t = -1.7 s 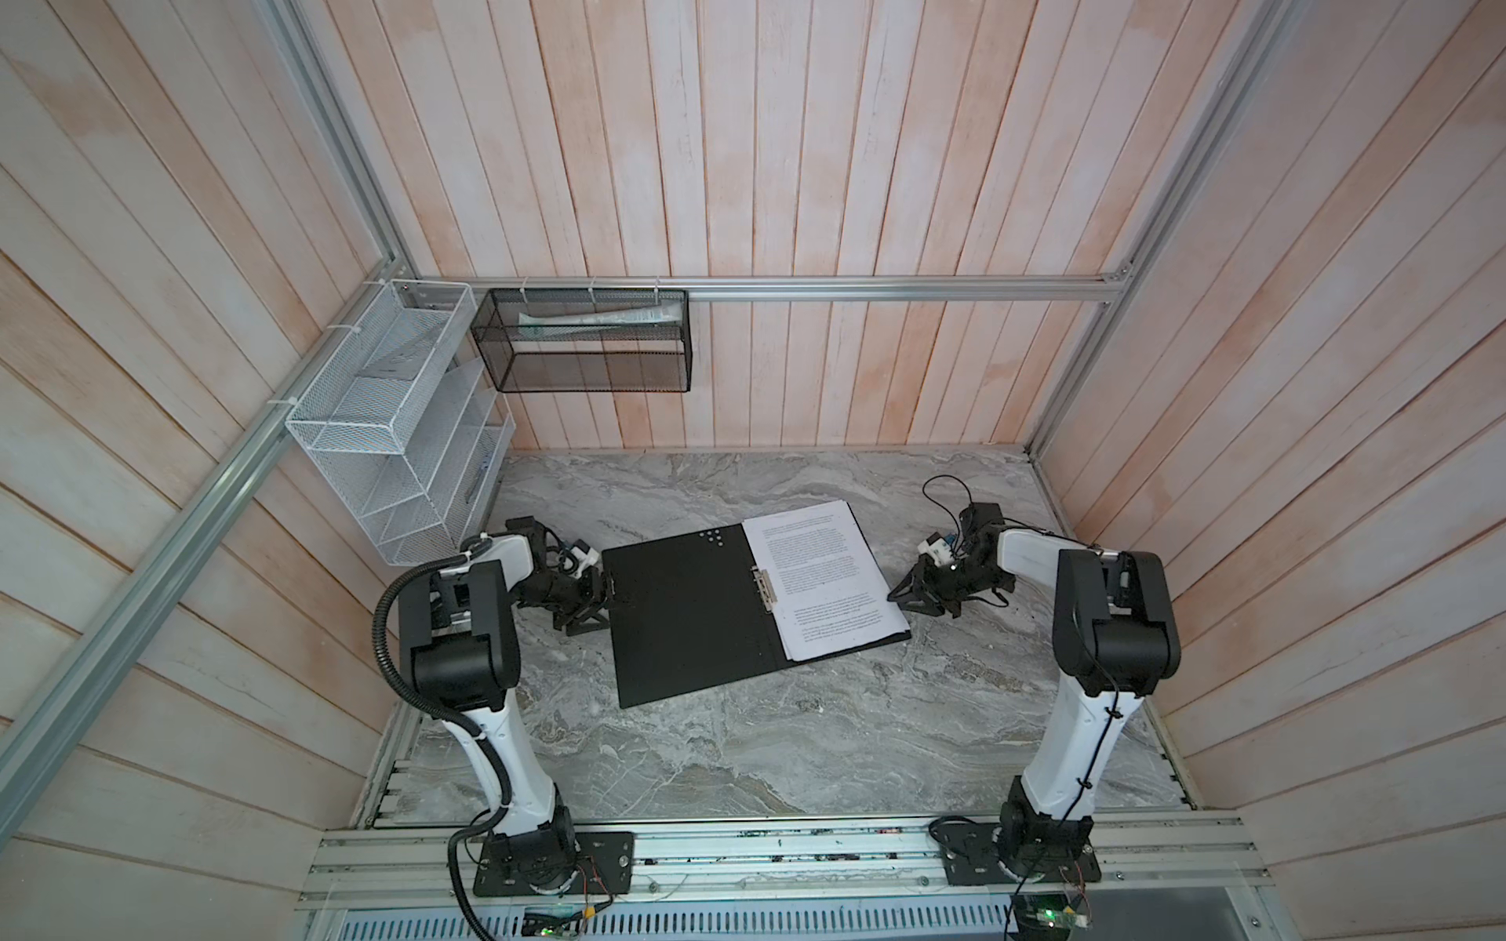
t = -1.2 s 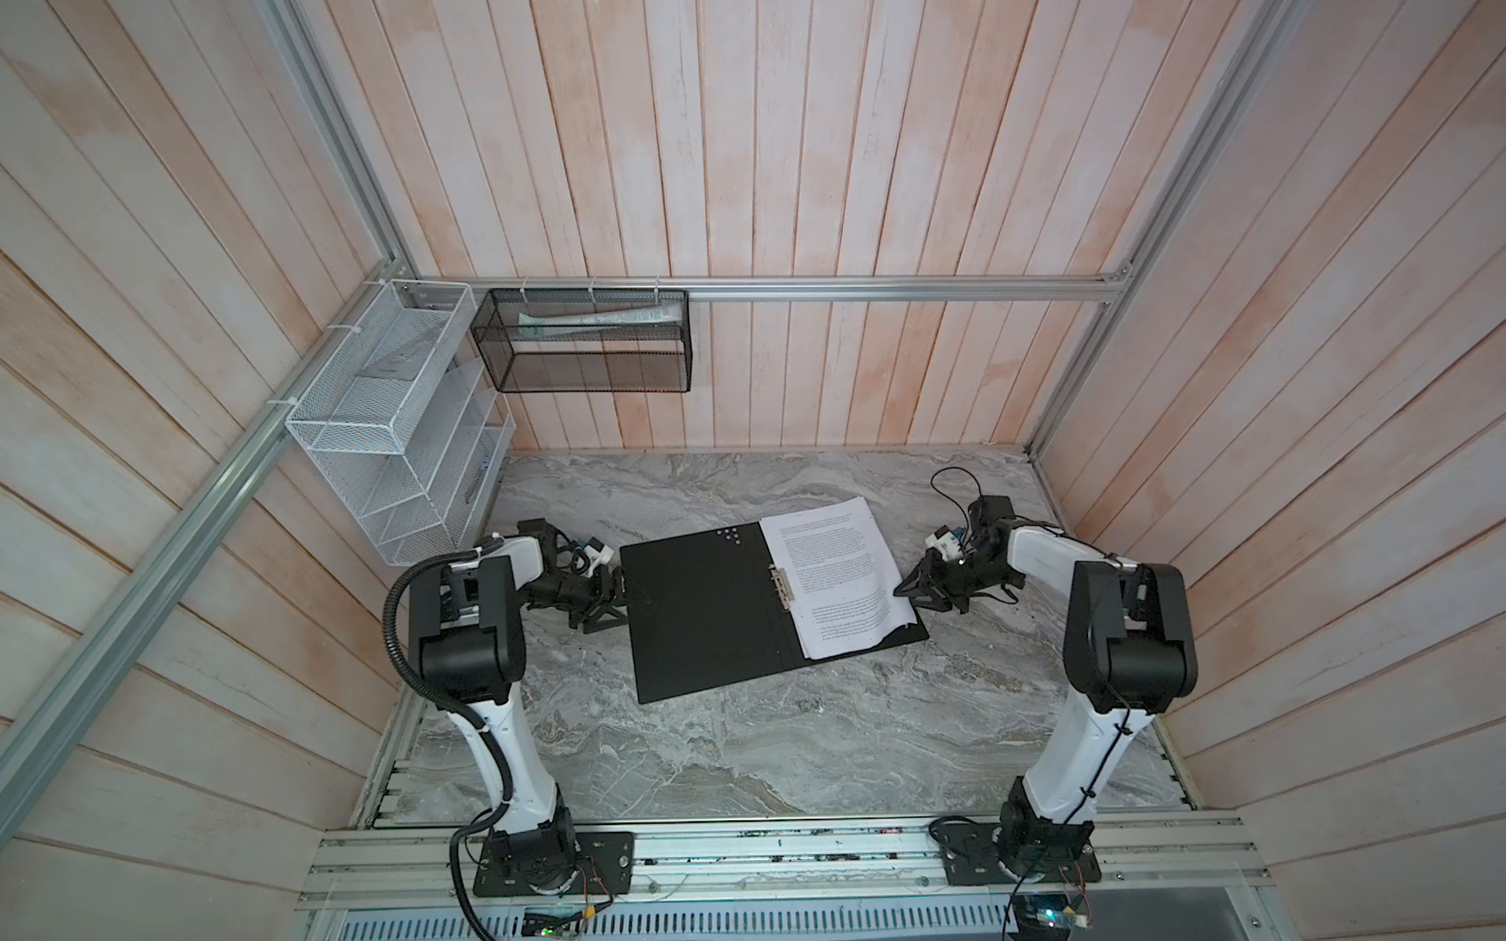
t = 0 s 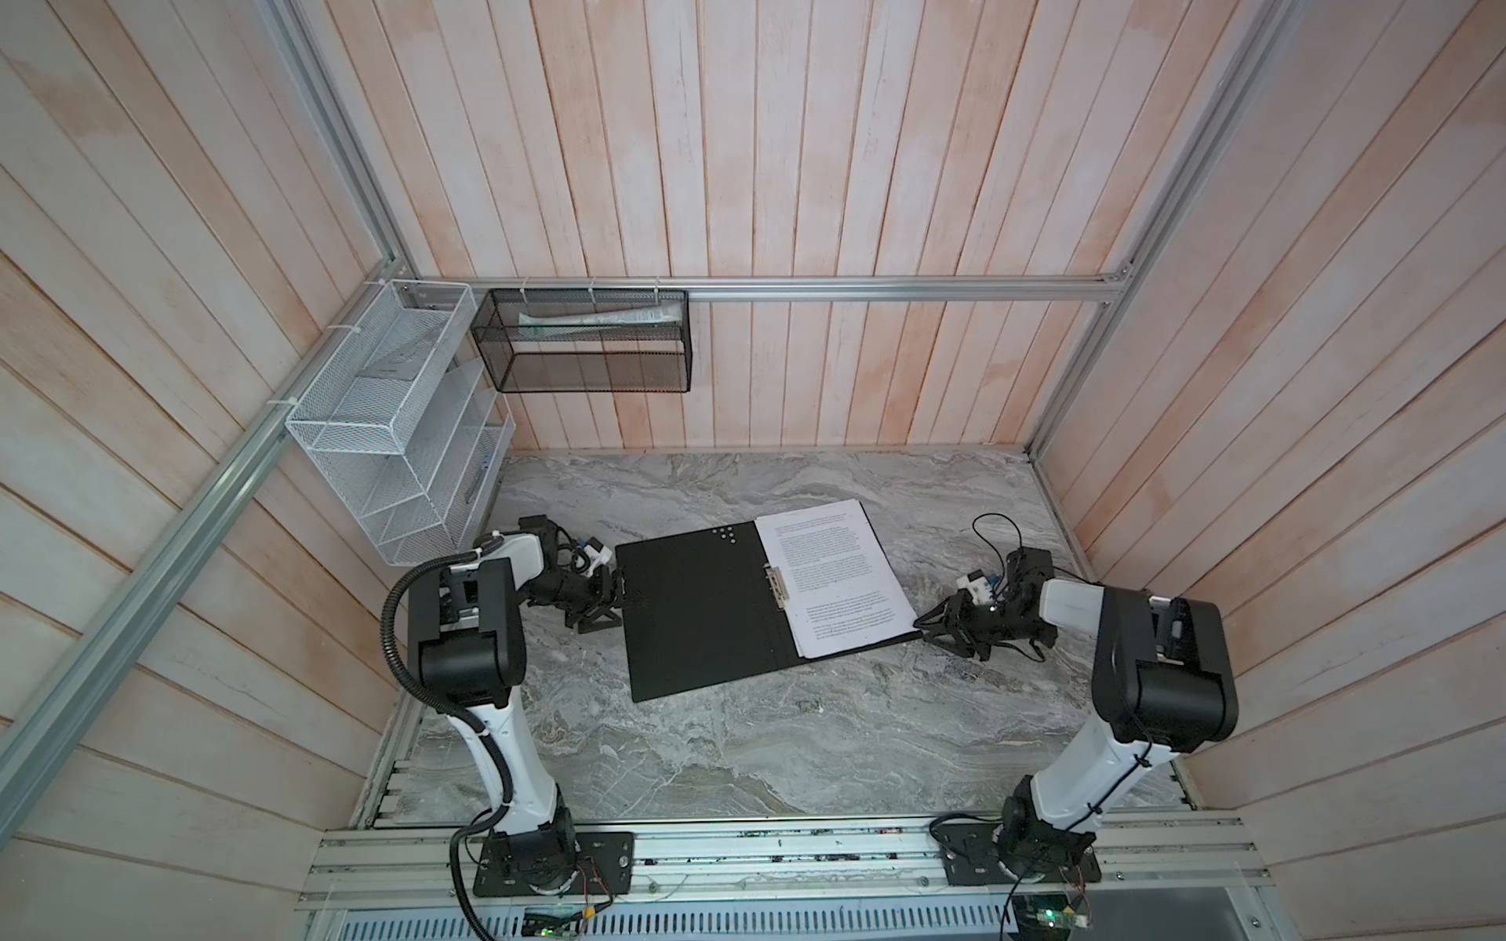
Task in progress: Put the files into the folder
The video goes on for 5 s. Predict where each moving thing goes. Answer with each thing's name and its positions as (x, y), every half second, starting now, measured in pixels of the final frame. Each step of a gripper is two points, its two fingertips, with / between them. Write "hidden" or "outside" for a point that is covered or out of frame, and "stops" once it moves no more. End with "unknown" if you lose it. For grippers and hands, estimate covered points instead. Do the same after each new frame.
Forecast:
grey folder with black interior: (760, 600) (760, 598) (760, 598) (760, 598) (769, 595) (772, 595) (805, 595) stops
white printed paper sheets: (835, 579) (835, 577) (835, 576) (835, 576) (842, 579) (845, 581) (868, 576) stops
robot's left gripper: (622, 622)/(646, 603) (623, 621)/(646, 602) (620, 620)/(645, 602) (610, 615)/(639, 598) (629, 601)/(656, 585) (634, 593)/(660, 578) (663, 595)/(687, 578) (651, 593)/(676, 577) (647, 596)/(674, 581) (661, 602)/(689, 588) (665, 600)/(692, 584)
robot's right gripper: (916, 625)/(925, 638) (910, 628)/(917, 641) (938, 608)/(946, 621) (928, 600)/(935, 611) (908, 594)/(915, 604) (908, 594)/(915, 606) (891, 596)/(898, 607) (943, 575)/(957, 585) (954, 601)/(967, 613) (942, 594)/(954, 606) (931, 588)/(944, 599)

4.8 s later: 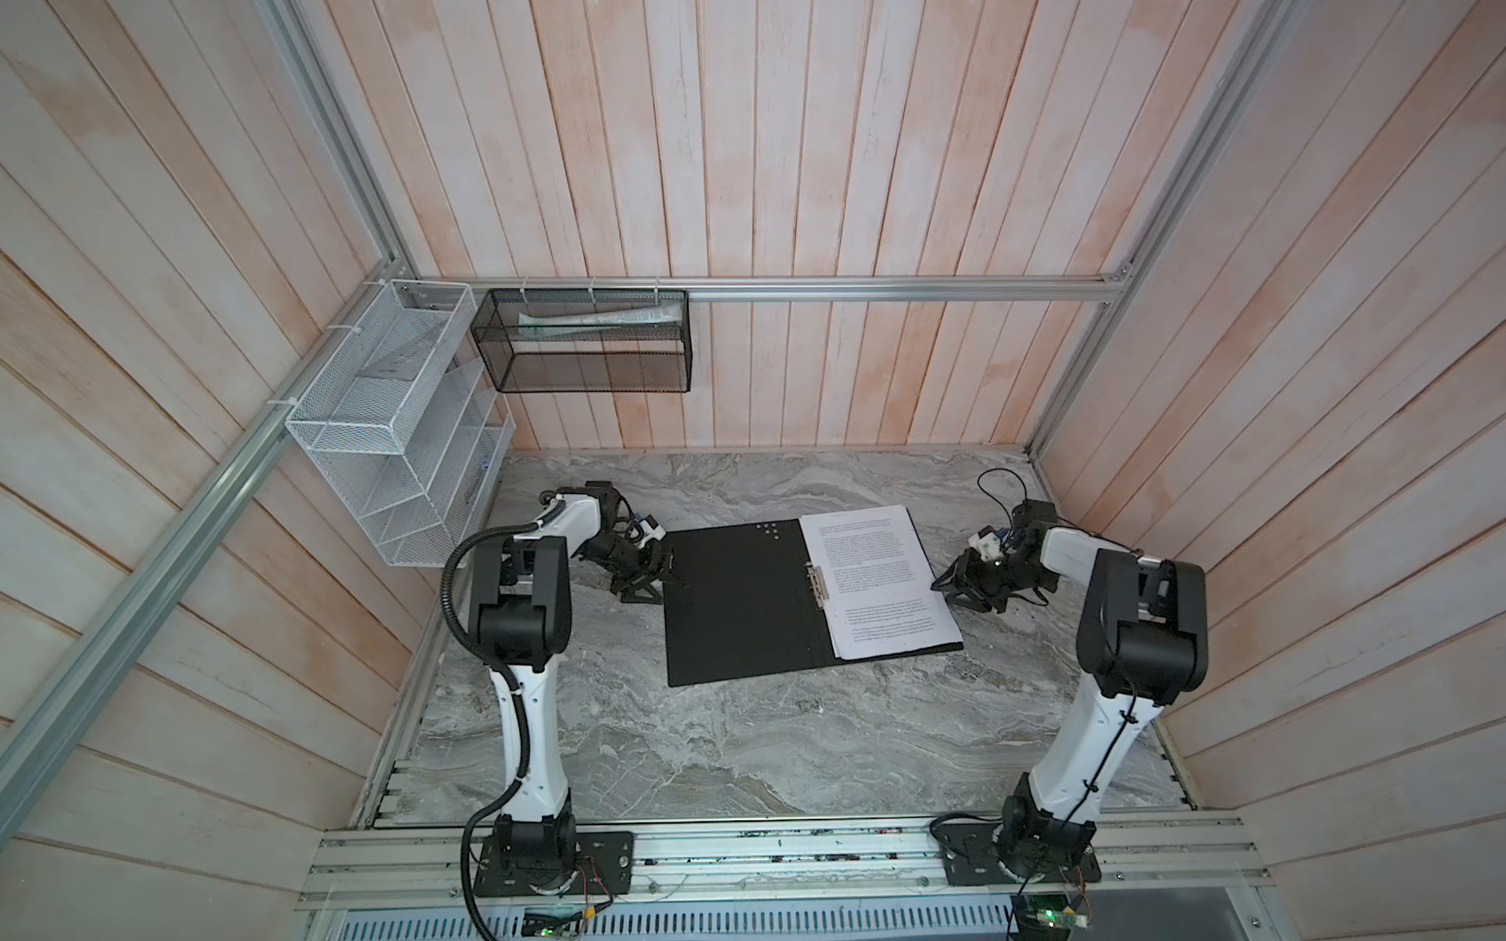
grey folder with black interior: (805, 595) (801, 594) (797, 592) (793, 590) (794, 590) (794, 590) (794, 592) (797, 594) (787, 593) (777, 594) (770, 595)
white printed paper sheets: (878, 583) (874, 583) (870, 582) (866, 581) (867, 580) (867, 579) (867, 577) (869, 576) (857, 581) (846, 588) (840, 593)
robot's right gripper: (932, 588)/(944, 599) (926, 587)/(939, 597) (918, 586)/(931, 596) (917, 586)/(930, 596) (918, 584)/(930, 594) (918, 582)/(930, 592) (916, 580)/(928, 590) (918, 573)/(931, 582) (909, 581)/(920, 590) (902, 587)/(913, 597) (895, 595)/(905, 606)

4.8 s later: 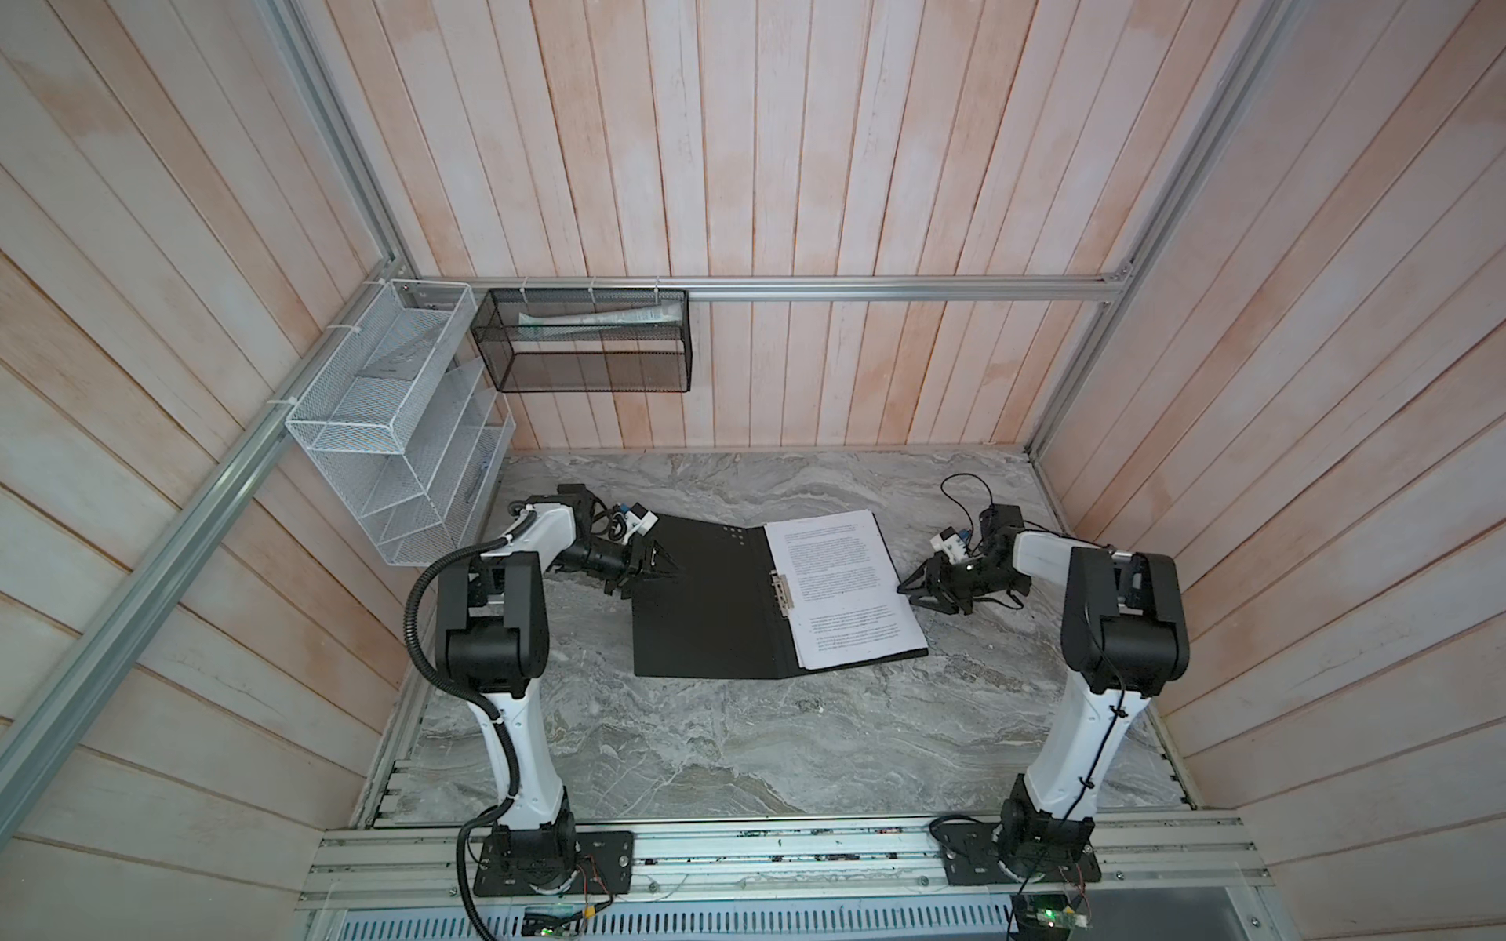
grey folder with black interior: (772, 595) (767, 595) (795, 586) (824, 590) (839, 588) stops
robot's left gripper: (670, 588)/(686, 574) (671, 570)/(689, 554) (705, 547)/(721, 532) (775, 540)/(792, 529) (828, 553)/(850, 548) (826, 561)/(853, 561) (641, 526)/(685, 526) (575, 590)/(621, 589) (562, 568)/(610, 570) stops
robot's right gripper: (898, 591)/(909, 602) (892, 599)/(903, 609) (901, 597)/(914, 607) (919, 572)/(933, 583) (942, 552)/(957, 563) (930, 561)/(943, 571) (937, 533)/(985, 542) (976, 573)/(1034, 579) (992, 580)/(1049, 590) (954, 572)/(1008, 573) (953, 570)/(1008, 571)

